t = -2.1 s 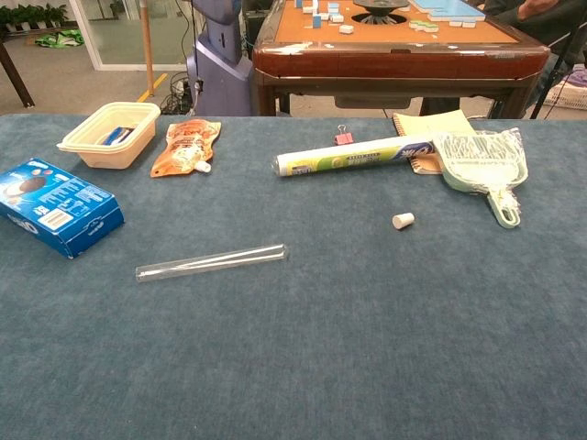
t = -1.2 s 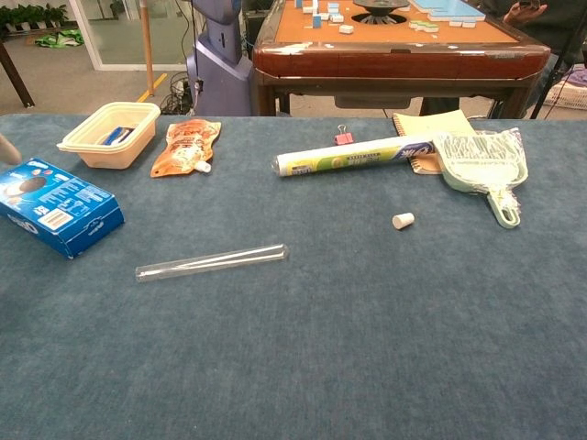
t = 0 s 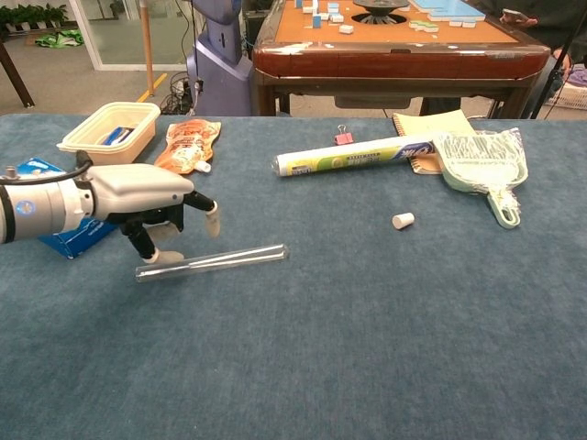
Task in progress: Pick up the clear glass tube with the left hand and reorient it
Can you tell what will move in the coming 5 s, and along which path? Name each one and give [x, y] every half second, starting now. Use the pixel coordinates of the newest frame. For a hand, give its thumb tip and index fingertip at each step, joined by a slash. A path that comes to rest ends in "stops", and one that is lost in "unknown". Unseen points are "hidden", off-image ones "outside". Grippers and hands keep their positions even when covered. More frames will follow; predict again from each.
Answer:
clear glass test tube: [212, 263] [212, 263] [213, 264] [230, 273] [238, 247] [240, 250] [232, 287] [218, 305] [217, 306] [220, 306] [235, 304]
left robot hand: [181, 258]/[215, 236] [182, 270]/[215, 247] [189, 278]/[216, 258] [205, 274]/[219, 262] [216, 246]/[229, 237] [208, 258]/[239, 242] [211, 292]/[242, 272] [177, 260]/[203, 243] [107, 280]/[143, 262] [88, 309]/[152, 277] [126, 301]/[189, 263]

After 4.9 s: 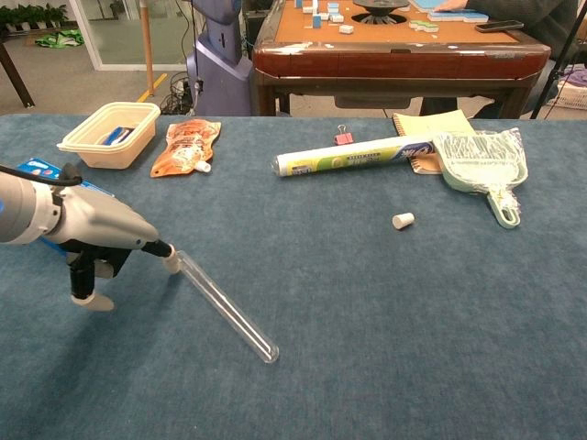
clear glass test tube: [227, 306] [267, 296] [283, 291] [284, 291] [270, 292] [231, 290] [198, 287] [191, 287] [190, 287] [194, 291] [211, 313]
left robot hand: [111, 306]/[174, 270] [180, 287]/[243, 240] [209, 327]/[286, 270] [232, 377]/[312, 316] [230, 372]/[299, 324] [203, 345]/[254, 316] [160, 321]/[206, 299] [173, 266]/[213, 237] [171, 256]/[202, 230] [194, 275]/[219, 247] [221, 295]/[252, 266]

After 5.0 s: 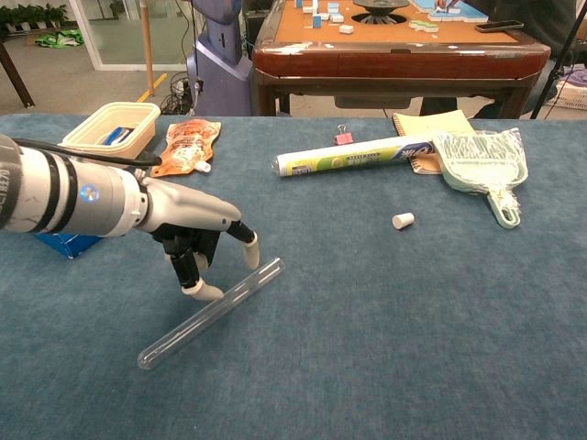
clear glass test tube: [211, 313] [214, 316] [214, 314] [216, 308] [216, 290] [202, 288] [208, 271] [207, 264] [206, 258] stops
left robot hand: [221, 295]/[252, 266] [169, 332]/[211, 307] [139, 371]/[187, 344] [133, 368]/[177, 341] [144, 328]/[182, 304] [148, 314]/[168, 299] [148, 299]/[179, 278] [136, 299]/[168, 277] [145, 284]/[176, 262] [196, 261]/[220, 240] [217, 254]/[235, 233]

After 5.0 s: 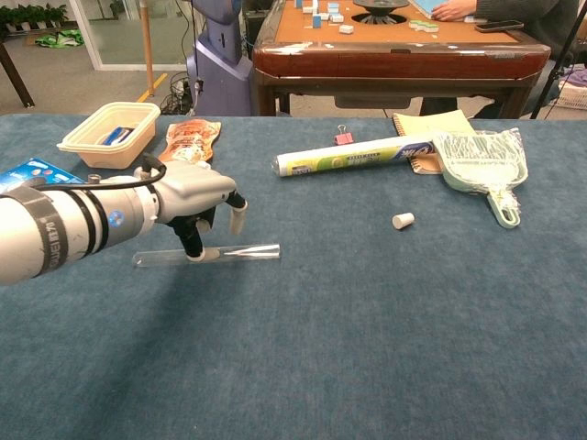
clear glass test tube: [206, 256] [209, 258] [212, 261] [209, 264] [208, 251] [201, 207] [189, 192] [175, 187] [170, 188] [170, 193] [174, 197]
small white stopper: [403, 221] [403, 221] [403, 221] [403, 221] [403, 221] [403, 221] [403, 221] [403, 221] [404, 220] [411, 216] [417, 213]
left robot hand: [217, 254]/[235, 233] [223, 270]/[240, 250] [219, 270]/[229, 254] [215, 272]/[221, 257] [210, 259]/[218, 244] [196, 217]/[205, 201] [183, 204]/[193, 187] [168, 200]/[179, 182] [163, 202]/[173, 183] [164, 207]/[174, 188] [167, 210]/[176, 191]
right robot hand: outside outside outside outside outside outside [499, 218]/[450, 210] [450, 229]/[409, 223] [427, 230]/[392, 225] [439, 220]/[404, 215] [441, 195]/[405, 187]

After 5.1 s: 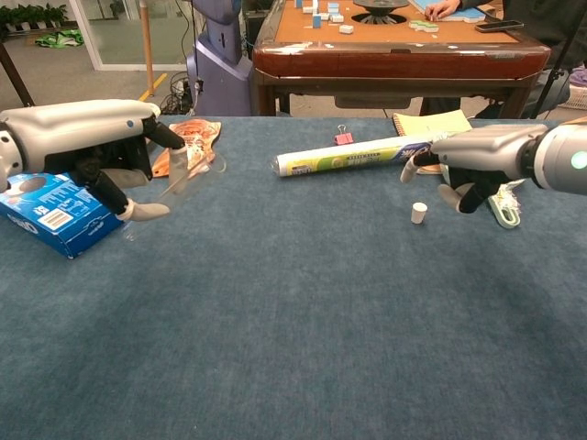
clear glass test tube: [174, 197] [176, 201] [175, 205] [172, 205] [170, 205] [168, 205] [167, 205] [165, 204] [173, 184] [215, 187] [240, 187]
small white stopper: [418, 213] [418, 213] [418, 213] [418, 213] [418, 213] [418, 213] [418, 213] [418, 213] [394, 173] [367, 93] [342, 85]
left robot hand: [168, 211]/[177, 192] [168, 215]/[179, 196] [169, 220]/[179, 202] [166, 219]/[176, 201] [163, 219]/[174, 201] [162, 219]/[173, 201] [160, 219]/[172, 201] [159, 217]/[169, 199] [169, 196]/[174, 180] [212, 197]/[217, 181] [238, 196]/[241, 182]
right robot hand: [440, 189]/[405, 181] [448, 208]/[420, 184] [440, 217]/[419, 199] [427, 217]/[411, 203] [426, 216]/[412, 203] [424, 215]/[414, 204] [424, 214]/[415, 204] [423, 214]/[415, 204] [402, 174]/[393, 163] [379, 96]/[367, 83] [355, 88]/[340, 75]

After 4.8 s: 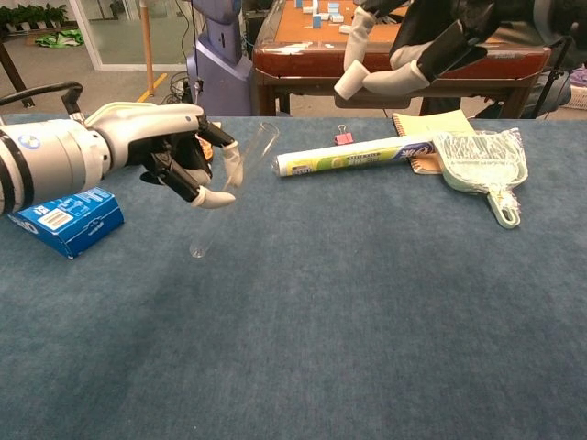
clear glass test tube: [235, 189] [247, 184] [256, 182] [258, 183] [259, 185] [260, 186] [256, 185] [249, 183] [237, 187] [238, 221] [249, 244]
small white stopper: [351, 80] [328, 93] [314, 100] [312, 107] [310, 110] [308, 116] [304, 125] [304, 127] [318, 175] [320, 227] [325, 253]
left robot hand: [233, 198]/[237, 184] [245, 194]/[248, 179] [254, 191]/[256, 176] [257, 191]/[259, 177] [259, 193]/[261, 178] [261, 193]/[263, 178] [259, 189]/[261, 175] [254, 184]/[256, 171] [246, 193]/[249, 180] [250, 230]/[254, 216] [262, 251]/[263, 237]
right robot hand: [365, 82]/[350, 70] [341, 96]/[326, 83] [326, 102]/[312, 89] [324, 108]/[310, 95] [321, 111]/[308, 98] [317, 117]/[306, 105] [313, 127]/[302, 114] [316, 129]/[302, 116] [341, 135]/[297, 61] [409, 87]/[367, 4] [454, 77]/[417, 0]

